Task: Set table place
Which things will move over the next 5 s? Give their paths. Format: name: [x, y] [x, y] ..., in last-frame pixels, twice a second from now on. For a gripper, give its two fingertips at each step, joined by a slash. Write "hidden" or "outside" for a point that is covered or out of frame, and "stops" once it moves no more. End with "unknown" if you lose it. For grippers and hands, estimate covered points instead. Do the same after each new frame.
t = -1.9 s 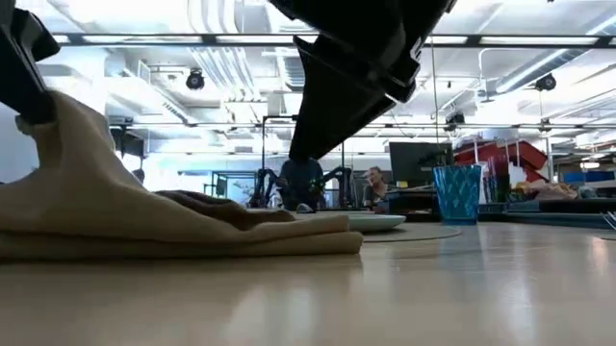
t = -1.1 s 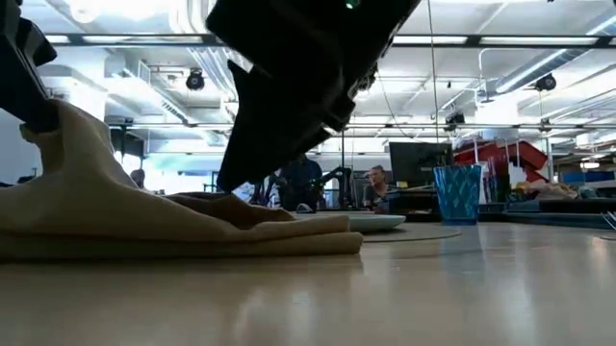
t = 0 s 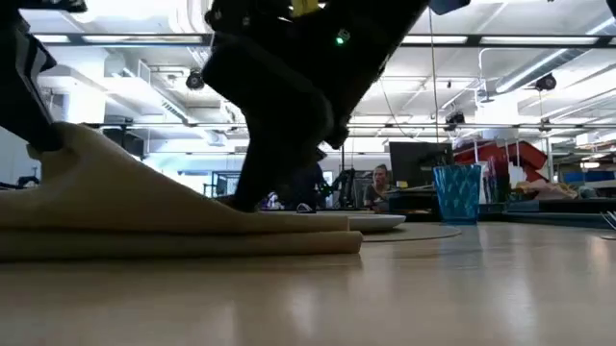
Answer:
beige cloth napkin: [156, 208] [173, 194] [173, 197] [173, 209] [173, 221] [173, 222] [171, 230] [153, 231] [135, 232] [120, 233] [120, 233]
left gripper: [48, 152]/[62, 146] [48, 153]/[61, 148] [62, 156]/[75, 151] [61, 177]/[73, 173] [60, 199]/[70, 194] [69, 166]/[81, 163] [121, 101]/[131, 95] [112, 71]/[120, 67] [102, 42]/[109, 38] [113, 34]/[119, 30] [209, 110]/[215, 105]
right gripper: [238, 210]/[248, 210] [275, 118]/[287, 117] [292, 134]/[302, 133] [293, 151]/[303, 150] [295, 169]/[304, 168] [294, 174]/[302, 173] [339, 171]/[346, 169] [317, 146]/[325, 146] [296, 120]/[304, 123] [301, 100]/[308, 104] [412, 97]/[417, 101]

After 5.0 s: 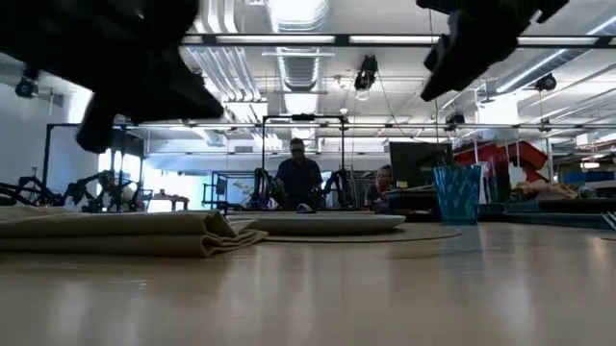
beige cloth napkin: [120, 233] [120, 233] [122, 231] [127, 228] [125, 229] [102, 233] [56, 235] [66, 234] [104, 228] [123, 224] [126, 224]
left gripper: [218, 117]/[223, 111] [131, 190]/[138, 187] [58, 217]/[68, 216] [130, 197]/[140, 196] [185, 183]/[193, 179] [116, 210]/[126, 207] [27, 166]/[36, 164] [59, 220]/[68, 218] [136, 222]/[145, 221] [154, 213]/[161, 211] [134, 211]/[141, 209]
right gripper: [422, 97]/[426, 101] [440, 131]/[446, 135] [425, 130]/[431, 134] [418, 124]/[423, 128] [414, 118]/[419, 122] [415, 119]/[420, 123] [413, 120]/[419, 124] [410, 124]/[416, 129] [412, 126]/[418, 131] [416, 129]/[422, 134] [421, 133]/[426, 136]

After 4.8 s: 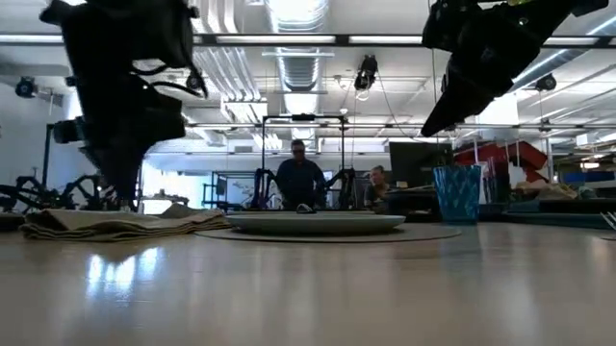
beige cloth napkin: [123, 224] [131, 224] [135, 224] [133, 224] [135, 225] [138, 226] [134, 228] [127, 230] stops
pale round plate: [316, 223] [316, 223] [316, 223] [318, 224] [324, 225] [332, 225] stops
round tan placemat: [327, 233] [327, 233] [327, 233] [330, 234] [340, 236] [351, 238] stops
left gripper: [125, 205]/[131, 203] [153, 225]/[162, 224] [193, 191]/[200, 188] [200, 148]/[207, 145] [169, 171]/[176, 169] [129, 213]/[137, 212] [99, 228]/[107, 227] [95, 201]/[104, 199] [160, 74]/[166, 70] outside outside
right gripper: [421, 133]/[426, 136] [421, 133]/[426, 136] [427, 187]/[433, 190] [416, 229]/[424, 232] [422, 199]/[430, 203] [435, 152]/[442, 155] [445, 128]/[451, 131] [474, 119]/[481, 122] [541, 71]/[548, 73] outside outside

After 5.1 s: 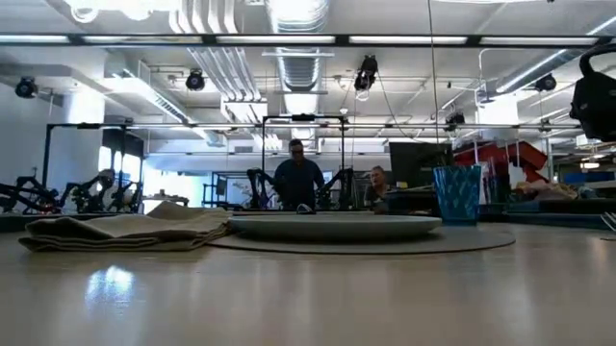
metal fork: [612, 222] [546, 125] [363, 103] [174, 139] [159, 177] [168, 194] [174, 214] stops
left gripper: outside outside [145, 37]/[151, 35] [142, 41]/[148, 38] [144, 41]/[150, 38] [146, 40]/[152, 37] [147, 41]/[153, 38] [163, 47]/[169, 44] [236, 38]/[243, 35] [248, 64]/[255, 60] [252, 66]/[258, 62]
right gripper: outside [535, 86]/[544, 90] [365, 97]/[372, 102] [175, 129]/[181, 136] [158, 166]/[164, 170] [168, 183]/[174, 187] [164, 184]/[182, 193] [359, 114]/[373, 116] [589, 105]/[603, 105] outside outside

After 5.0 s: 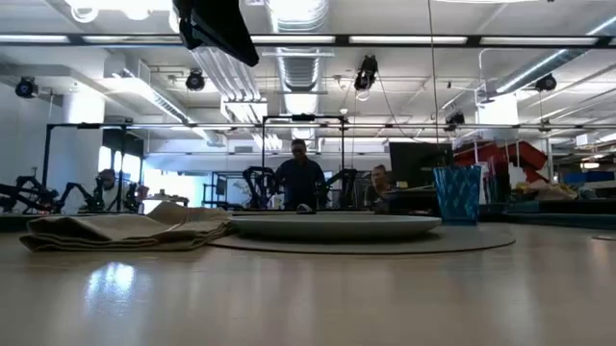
metal table knife: [607, 237] [600, 239] [592, 240] [588, 242] [587, 242] [591, 241] [596, 240] hidden [489, 194] [470, 205] [467, 215]
left gripper: [252, 66]/[258, 62] [254, 60]/[259, 56] [250, 71]/[256, 67] [246, 81]/[252, 77] [244, 83]/[250, 79] stops
right gripper: outside outside [468, 216]/[477, 219] [476, 212]/[490, 215] [490, 205]/[511, 208] outside outside outside [480, 193]/[489, 194] [461, 204]/[470, 206] [452, 212]/[462, 215]

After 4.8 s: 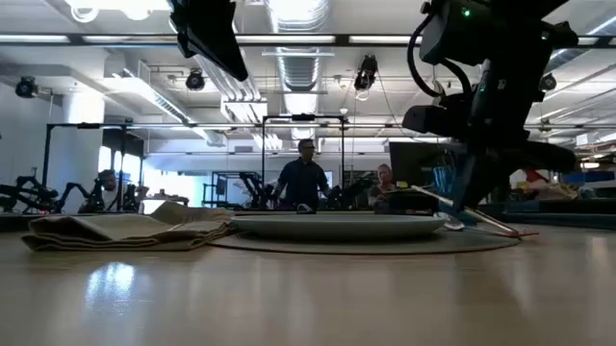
metal table knife: [466, 210] [469, 223] [472, 232] stops
blue patterned cup: [457, 194] [457, 194] [457, 194] [457, 194] [457, 192] [457, 187] [448, 187] [435, 189] stops
left gripper: [242, 82]/[247, 78] [240, 82]/[246, 78] [239, 82]/[245, 79] [239, 87]/[244, 84] [236, 97]/[242, 94] [234, 100]/[240, 97] [233, 102]/[238, 99] [231, 103]/[237, 100] [231, 103]/[237, 100] [232, 95]/[237, 92] [100, 26]/[107, 23]
right gripper: [454, 210]/[463, 211] [448, 216]/[461, 220] [443, 191]/[457, 193] [444, 158]/[456, 156] [447, 173]/[458, 172] [445, 177]/[454, 175] [436, 183]/[444, 180] [424, 186]/[432, 183] [421, 183]/[431, 180] [408, 152]/[418, 153] [502, 37]/[511, 37]

